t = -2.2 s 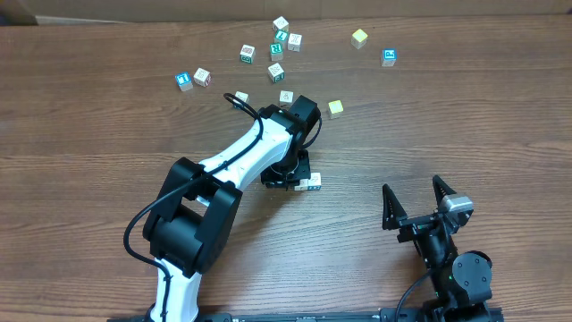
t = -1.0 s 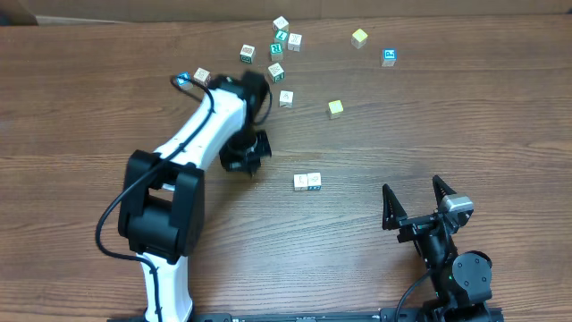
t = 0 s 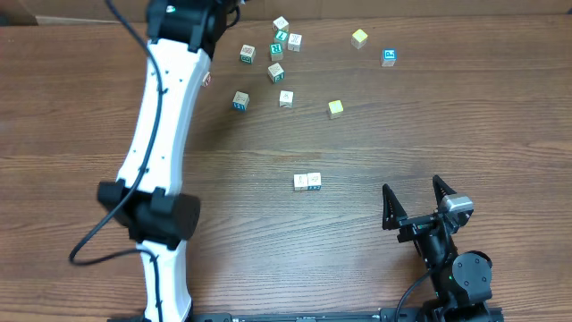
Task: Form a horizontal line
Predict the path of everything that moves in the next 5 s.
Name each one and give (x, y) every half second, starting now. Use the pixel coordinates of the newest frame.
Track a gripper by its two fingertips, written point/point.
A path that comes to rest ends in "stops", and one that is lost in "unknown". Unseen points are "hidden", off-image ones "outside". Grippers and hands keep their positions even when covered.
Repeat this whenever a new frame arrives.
wooden block with green letter face: (276, 72) (276, 72) hidden hidden hidden hidden hidden hidden hidden hidden (243, 107)
robot's left gripper: outside (263, 45)/(295, 38) (268, 66)/(293, 63) (266, 68)/(281, 66) (264, 70)/(283, 67) (265, 74)/(280, 72) (258, 70)/(272, 67) (257, 67)/(272, 64) (259, 67)/(270, 65) (249, 61)/(258, 60) (228, 89)/(242, 87)

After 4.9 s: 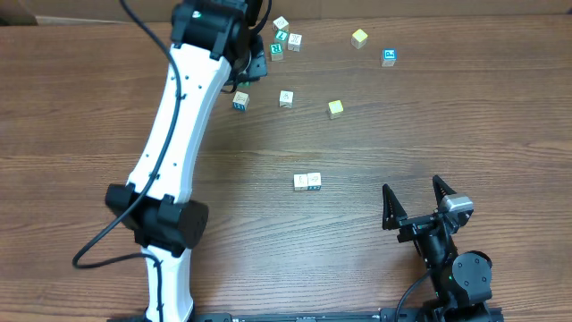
wooden block with green letter face: (243, 79) (222, 142) (177, 130) (176, 130) (176, 130) (178, 130) (180, 130) (180, 130) (181, 130) (183, 130) (190, 129)
robot's left gripper: (233, 75)/(246, 72) (243, 119)/(257, 118) (225, 139)/(242, 137) (167, 109)/(194, 105) (151, 123)/(179, 119) (164, 128)/(186, 124) (171, 125)/(185, 123) (172, 128)/(186, 126) stops

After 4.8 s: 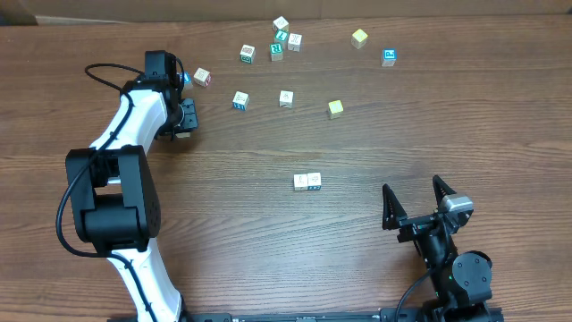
wooden block with green letter face: (183, 130) (203, 128) (226, 132) (264, 162) hidden (278, 178) (278, 178) (278, 178) (275, 176) stops
robot's left gripper: (176, 127)/(185, 125) (184, 131)/(193, 130) (224, 128)/(231, 127) (264, 167)/(271, 166) (270, 167)/(277, 166) (268, 174)/(275, 172) (269, 176)/(277, 174) (267, 178)/(281, 175) (266, 174)/(277, 172) (265, 151)/(265, 151) (269, 160)/(269, 160)

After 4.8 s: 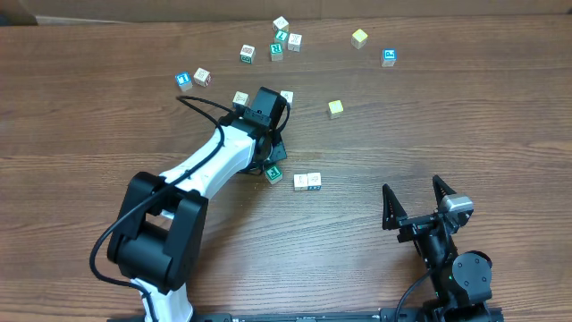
wooden block with green letter face: (273, 174) (275, 176) (276, 177) (276, 179) (276, 180) (277, 181) (277, 182) (279, 182) (281, 182) stops
robot's left gripper: (266, 157)/(266, 157) (270, 162)/(270, 162) (279, 164)/(279, 164) (279, 159)/(280, 159) (276, 164)/(276, 164) (276, 166)/(276, 166) (276, 164)/(276, 164) (259, 171)/(259, 171) (268, 180)/(269, 179) stops

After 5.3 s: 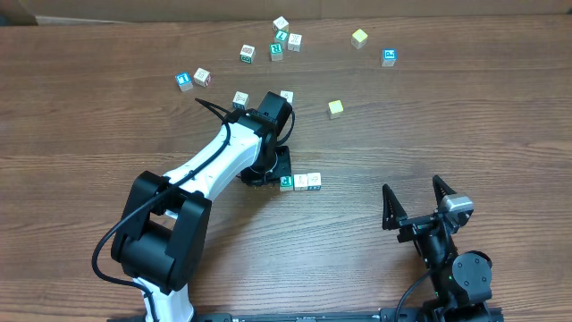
robot's left gripper: (274, 180)/(274, 180) (276, 181)/(276, 181) (273, 179)/(274, 178) (268, 174)/(272, 173) (267, 172)/(273, 171) (267, 172)/(273, 171) (265, 171)/(274, 170) (260, 152)/(260, 152) (228, 25)/(229, 24) (217, 23)/(218, 22) (203, 52)/(216, 49)

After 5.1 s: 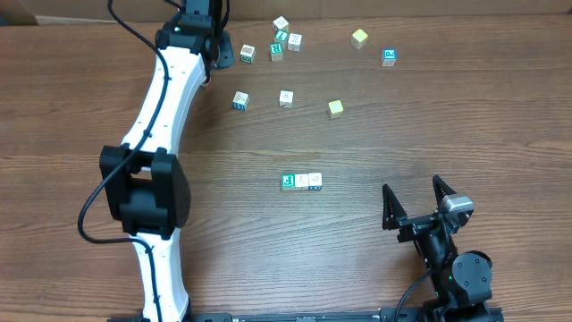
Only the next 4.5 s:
robot's left gripper: (198, 58)/(217, 54) (188, 71)/(217, 70) (197, 72)/(212, 72) (198, 73)/(214, 73) (191, 70)/(208, 69) (194, 76)/(208, 75) (195, 75)/(211, 74) (194, 74)/(213, 73) (199, 74)/(209, 74) (200, 74)/(210, 74)

